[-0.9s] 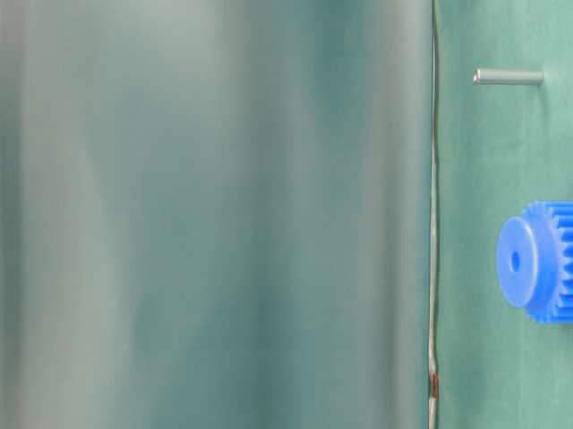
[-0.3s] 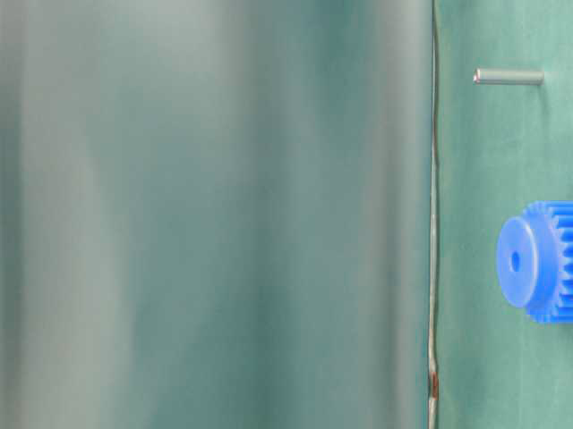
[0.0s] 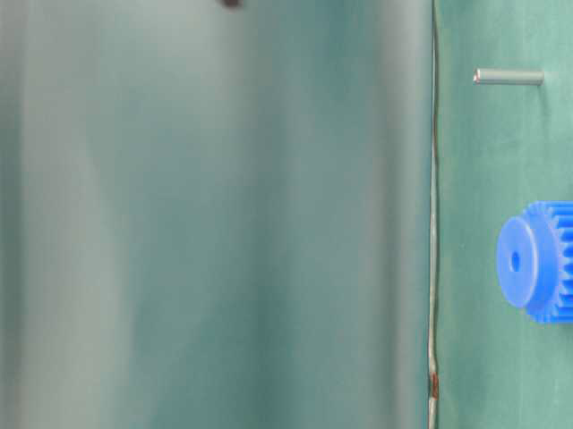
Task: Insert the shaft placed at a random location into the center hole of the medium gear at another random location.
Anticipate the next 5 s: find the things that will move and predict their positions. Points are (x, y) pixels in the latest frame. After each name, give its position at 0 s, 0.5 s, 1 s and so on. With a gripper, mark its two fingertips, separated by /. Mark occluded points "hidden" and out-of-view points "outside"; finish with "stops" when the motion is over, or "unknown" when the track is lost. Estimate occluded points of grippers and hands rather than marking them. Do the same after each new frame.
silver metal shaft: (509, 77) (509, 77) (509, 77) (509, 77) (484, 78) (424, 77) (408, 87) (419, 175) (430, 241) (468, 254) (475, 258)
black robot gripper: (235, 6)/(226, 2) (398, 77)/(383, 71) (495, 97)/(471, 87) (485, 96)/(477, 88) (457, 96)/(450, 90) (396, 96)/(391, 90) (382, 107)/(377, 100) (392, 196)/(386, 188) (401, 263)/(396, 254) (438, 276)/(432, 267) (445, 281)/(439, 272)

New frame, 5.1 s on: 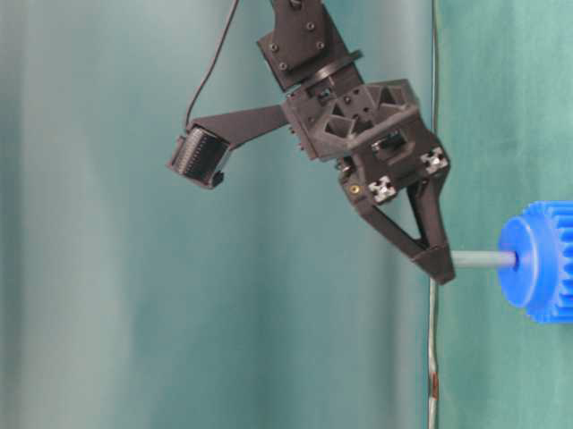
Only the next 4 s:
silver metal shaft: (475, 259) (470, 262) (475, 266) (451, 270) (469, 264) (506, 262) (534, 260) (540, 260) (541, 260)
black robot gripper: (445, 282)/(439, 273) (440, 285)/(434, 276) (445, 291)/(439, 282) (421, 294)/(415, 285) (438, 288)/(432, 279) (478, 284)/(472, 275) (503, 282)/(496, 273) (507, 291)/(492, 272) (483, 282)/(466, 264)

